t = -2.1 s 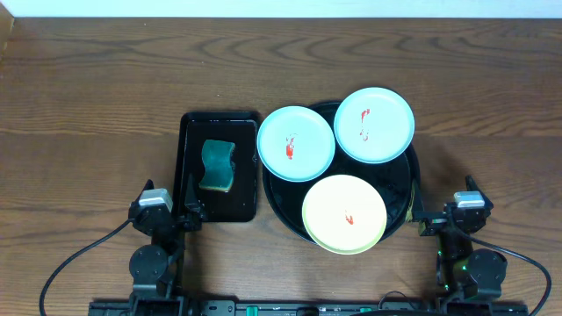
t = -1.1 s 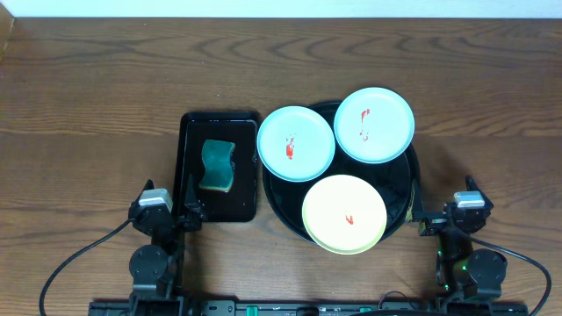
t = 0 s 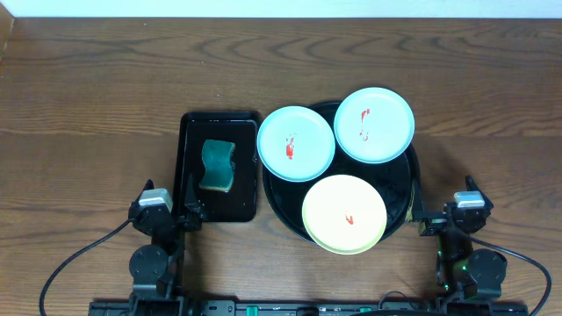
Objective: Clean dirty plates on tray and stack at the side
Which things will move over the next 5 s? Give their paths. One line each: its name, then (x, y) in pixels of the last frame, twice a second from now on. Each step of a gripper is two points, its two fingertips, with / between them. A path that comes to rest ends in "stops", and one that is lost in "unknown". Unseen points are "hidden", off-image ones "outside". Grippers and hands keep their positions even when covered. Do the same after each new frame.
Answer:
robot's left gripper: (152, 182)/(190, 177) (152, 182)/(190, 177) (152, 182)/(190, 177) (151, 183)/(189, 177) (148, 183)/(187, 176) (155, 186)/(194, 180) (155, 178)/(194, 173) (155, 165)/(194, 159) (156, 158)/(194, 150) (164, 150)/(201, 142) (191, 156)/(225, 152)
robot's right gripper: (415, 181)/(465, 177) (415, 181)/(465, 177) (415, 181)/(465, 177) (415, 181)/(465, 177) (415, 181)/(465, 177) (415, 181)/(465, 177) (414, 184)/(462, 182) (419, 173)/(470, 171) (411, 158)/(460, 149) (387, 139)/(433, 122) (364, 151)/(405, 134)

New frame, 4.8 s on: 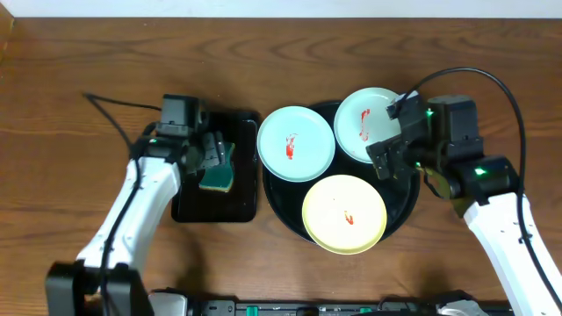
green and yellow sponge: (217, 165) (217, 165) (217, 165) (217, 165) (217, 165) (217, 165) (217, 165) (218, 166) (220, 167) (220, 160) (222, 140)
robot's left gripper: (183, 154)/(218, 149) (197, 161)/(227, 157) (203, 165)/(231, 161) (201, 160)/(228, 156) (205, 162)/(232, 159) (210, 167)/(227, 165) (206, 163)/(230, 160) (206, 161)/(228, 158) (214, 167)/(222, 166) (216, 163)/(219, 162) (220, 139)/(222, 139)
robot's right gripper: (368, 149)/(410, 132) (362, 153)/(402, 137) (362, 154)/(401, 138) (362, 154)/(401, 138) (362, 154)/(401, 138) (362, 155)/(401, 139) (362, 155)/(402, 140) (362, 156)/(402, 140) (362, 156)/(402, 140) stops

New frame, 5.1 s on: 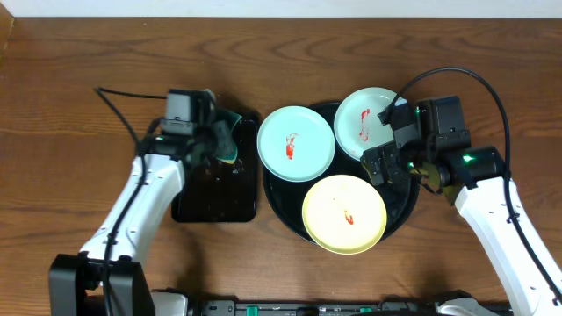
green and yellow sponge: (223, 135) (219, 129) (222, 129) (225, 128) (219, 129) (212, 139) (222, 155) (239, 164) (291, 170) (330, 197) (340, 207)
robot's left gripper: (221, 136)/(224, 136) (215, 130)/(217, 130) (219, 130)/(220, 129) (222, 128)/(223, 128) (221, 128)/(222, 128) (215, 145)/(218, 145) (216, 151)/(219, 151) (235, 166)/(237, 166) (300, 162)/(302, 162) (343, 206)/(345, 206) (337, 211)/(339, 211)
robot's right gripper: (363, 160)/(402, 144) (363, 160)/(402, 145) (364, 166)/(403, 150) (364, 166)/(403, 150) (374, 167)/(416, 155) (370, 181)/(410, 174) (377, 196)/(388, 194) (375, 200)/(382, 199) (377, 208)/(377, 208) stops

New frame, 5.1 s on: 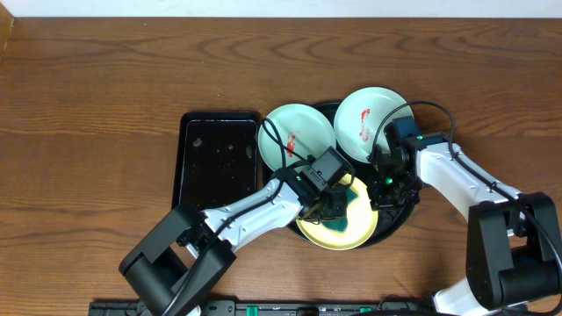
green and yellow sponge: (339, 207) (330, 201) (326, 196) (311, 188) (271, 173) (233, 161) (228, 164) stops
yellow plate: (336, 211) (335, 208) (335, 207) (335, 205) (335, 205) (344, 189) (361, 175) (359, 148) (366, 133) (373, 131) (417, 132)
robot's left gripper: (334, 211)/(336, 211) (330, 196)/(333, 196) (341, 216)/(343, 216) (318, 190)/(320, 189) (268, 172)/(271, 171) (227, 158)/(229, 158) (223, 162)/(225, 162) stops
robot's right gripper: (374, 207)/(374, 207) (374, 206)/(374, 206) (374, 206)/(374, 206) (372, 207)/(378, 207) (372, 201)/(372, 201) (382, 186)/(382, 186) (400, 167)/(400, 167) (390, 148)/(390, 148) (394, 138)/(394, 138) (406, 140)/(406, 140) (455, 154)/(455, 154)

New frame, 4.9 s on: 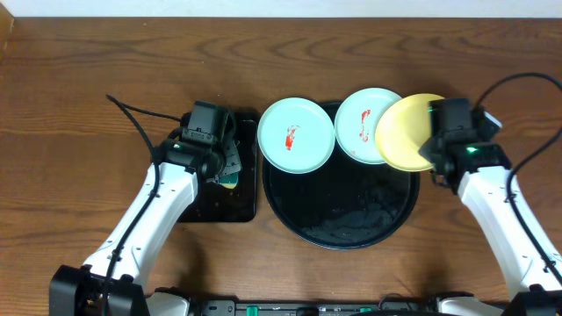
yellow plate: (416, 133) (424, 128) (430, 123) (437, 118) (449, 111) (462, 114) (465, 118) (460, 124) stops
light mint plate: (374, 126) (374, 126) (374, 126) (374, 126) (374, 126) (374, 126) (374, 126) (374, 126) (374, 126) (374, 126) (365, 146)
robot's right gripper: (452, 153)/(452, 153) (457, 155)/(457, 155) (458, 154)/(458, 154) (459, 152)/(459, 152) (469, 141)/(469, 141) (483, 144)/(483, 144) (479, 154)/(479, 154) (470, 142)/(481, 171) (415, 109)/(445, 120) (380, 150)/(403, 155) (394, 157)/(394, 157)

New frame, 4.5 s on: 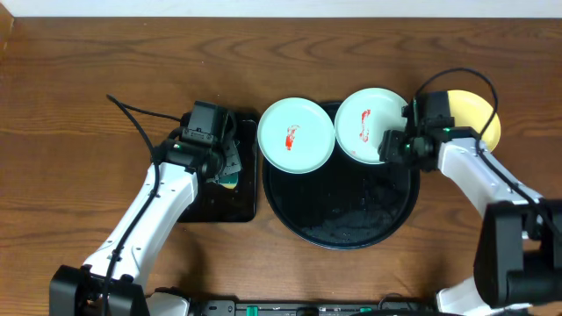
green and yellow sponge: (227, 164) (227, 162) (228, 160) (244, 145) (287, 152) (340, 174) (328, 189) (314, 168) (343, 196) stops
light mint plate: (374, 126) (365, 146) (356, 166) (337, 179) (338, 183) (339, 183) (336, 185) (335, 181) (333, 181) (328, 182) (328, 183)
light mint plate: (296, 135) (294, 141) (292, 146) (292, 147) (292, 147) (292, 147) (295, 143) (300, 140) stops
robot's left gripper: (221, 162)/(223, 161) (221, 162)/(223, 161) (221, 161)/(223, 160) (238, 140)/(240, 139) (284, 152)/(286, 152) (337, 176)/(339, 177) (319, 187)/(322, 187) (312, 164)/(314, 165) (346, 196)/(348, 197) (341, 197)/(343, 197) (339, 197)/(342, 198)
robot's right gripper: (380, 150)/(403, 155) (394, 157)/(394, 157) (395, 180)/(395, 180) (374, 186)/(374, 186) (377, 189)/(377, 189) (377, 189)/(377, 189) (376, 189)/(376, 189) (380, 191)/(380, 191) (375, 187)/(384, 188) (372, 172)/(389, 176) (363, 165)/(375, 166)

